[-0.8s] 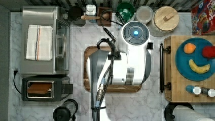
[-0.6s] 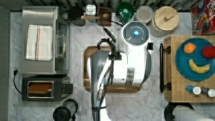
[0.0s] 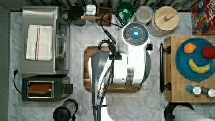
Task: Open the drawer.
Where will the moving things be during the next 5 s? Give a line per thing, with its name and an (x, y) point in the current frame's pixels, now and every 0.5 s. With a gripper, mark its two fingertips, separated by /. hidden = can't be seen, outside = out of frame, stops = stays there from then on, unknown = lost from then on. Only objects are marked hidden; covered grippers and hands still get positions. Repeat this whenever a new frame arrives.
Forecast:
wooden drawer with black handle: (188, 69) (188, 69) (188, 69) (188, 69) (188, 69) (188, 69) (188, 69) (188, 69) (188, 69) (187, 69) (183, 69)
gripper: (128, 62)/(115, 50) (134, 59)/(118, 54) (150, 58)/(133, 57) (168, 61)/(152, 59) (172, 64)/(156, 62) (167, 61)/(152, 61) (166, 62)/(152, 61) (165, 64)/(151, 63) (165, 64)/(151, 63) (164, 64)/(150, 63) (159, 63)/(145, 63)

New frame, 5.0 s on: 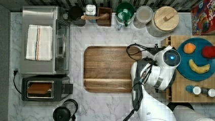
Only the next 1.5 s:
wooden drawer with black handle: (183, 69) (166, 69) (156, 69) (156, 69)
gripper: (159, 63)/(145, 63) (142, 62)/(129, 61) (131, 61)/(117, 60) (131, 61)/(118, 60)

